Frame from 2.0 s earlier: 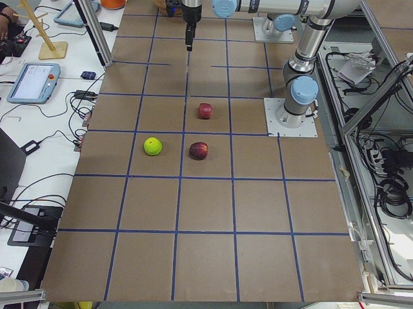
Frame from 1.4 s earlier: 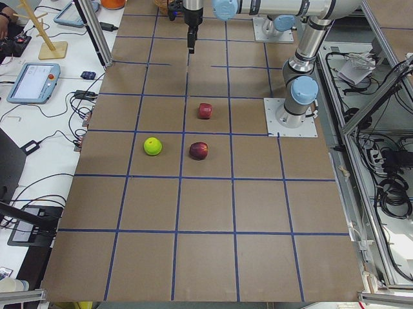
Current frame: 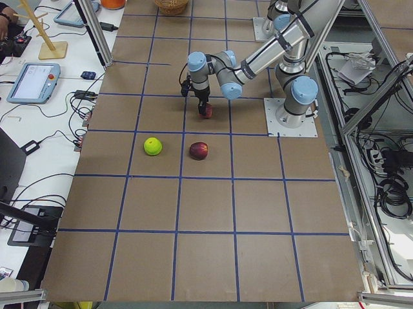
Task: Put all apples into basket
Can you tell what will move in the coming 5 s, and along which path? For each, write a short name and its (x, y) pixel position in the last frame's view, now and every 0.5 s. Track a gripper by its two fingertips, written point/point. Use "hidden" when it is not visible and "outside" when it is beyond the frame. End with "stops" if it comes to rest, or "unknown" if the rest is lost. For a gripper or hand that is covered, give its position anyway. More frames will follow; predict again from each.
red-yellow apple: (206, 111) (200, 99) (195, 87) (190, 75) (187, 62) stops
robot's left gripper: (204, 115)/(207, 102) (203, 118)/(205, 105) (196, 108)/(195, 98) (191, 81)/(187, 72) (190, 68)/(184, 60) (190, 67)/(182, 57) (185, 71)/(179, 60) (180, 98)/(180, 85) (189, 134)/(193, 120) (197, 153)/(202, 138) (197, 156)/(203, 141)
robot's right gripper: outside outside outside outside outside outside outside (195, 6)/outside (192, 31)/(190, 22) (191, 57)/(187, 48) (189, 68)/(184, 59)

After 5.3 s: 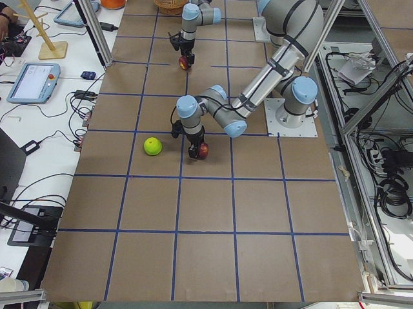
dark red apple: (199, 151) (194, 137) (190, 117) (188, 87) (187, 71) (187, 67) (188, 64) (187, 62) stops
robot's left gripper: (197, 158)/(202, 143) (195, 155)/(200, 143) (187, 119)/(188, 107) (186, 88)/(184, 77) (190, 77)/(187, 67) (191, 73)/(186, 64) (191, 67)/(184, 58) (191, 66)/(184, 56) (182, 71)/(176, 60) (167, 102)/(168, 89) (154, 137)/(160, 122)
robot's right gripper: (188, 68)/(182, 58) (186, 66)/(179, 56) (186, 65)/(180, 55) (185, 64)/(182, 54) (191, 58)/(189, 51) (188, 45)/(187, 39) (179, 12)/(178, 6) outside outside outside (170, 2)/outside

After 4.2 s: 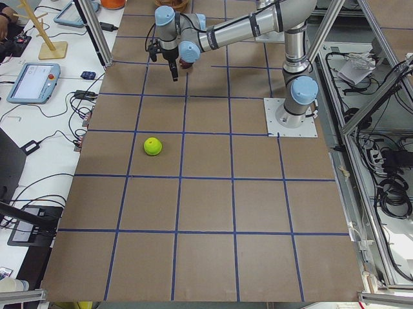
green apple: (153, 146) (153, 146) (153, 146) (153, 146) (153, 146) (155, 138) (157, 126) (176, 87) (186, 68) (189, 59) (189, 59)
robot's left gripper: (176, 80)/(173, 68) (162, 118)/(166, 104) (152, 143)/(159, 128) (150, 150)/(157, 135) (151, 154)/(157, 139) (151, 151)/(156, 138) (160, 125)/(163, 112) (180, 94)/(179, 81) (193, 68)/(188, 58) (192, 65)/(187, 55) (191, 68)/(185, 58)
robot's right gripper: outside outside (171, 13)/(168, 4) (184, 43)/(176, 34) (189, 59)/(179, 51) (193, 66)/(183, 59) (193, 67)/(184, 61) (184, 51)/(178, 45) (176, 7)/(172, 0) outside outside

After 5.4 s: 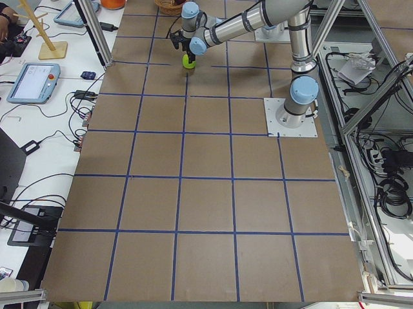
robot's left gripper: (190, 64)/(184, 53) (195, 56)/(191, 44) (201, 53)/(201, 41) (200, 52)/(202, 40) stops
robot's right gripper: outside (174, 8)/(170, 0) (182, 35)/(179, 27) (188, 63)/(185, 55) (186, 64)/(184, 54) (187, 64)/(184, 53) (187, 68)/(184, 58) (181, 59)/(179, 51) (166, 18)/(164, 10) outside outside

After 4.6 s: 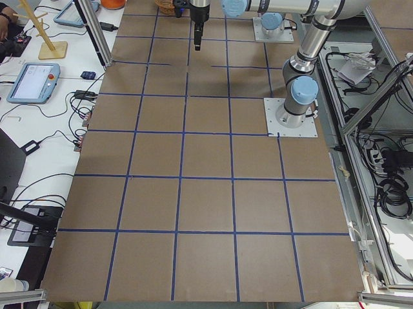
robot's right gripper: outside outside outside (172, 0)/outside (187, 12)/(183, 4) (189, 7)/outside (190, 4)/outside stops

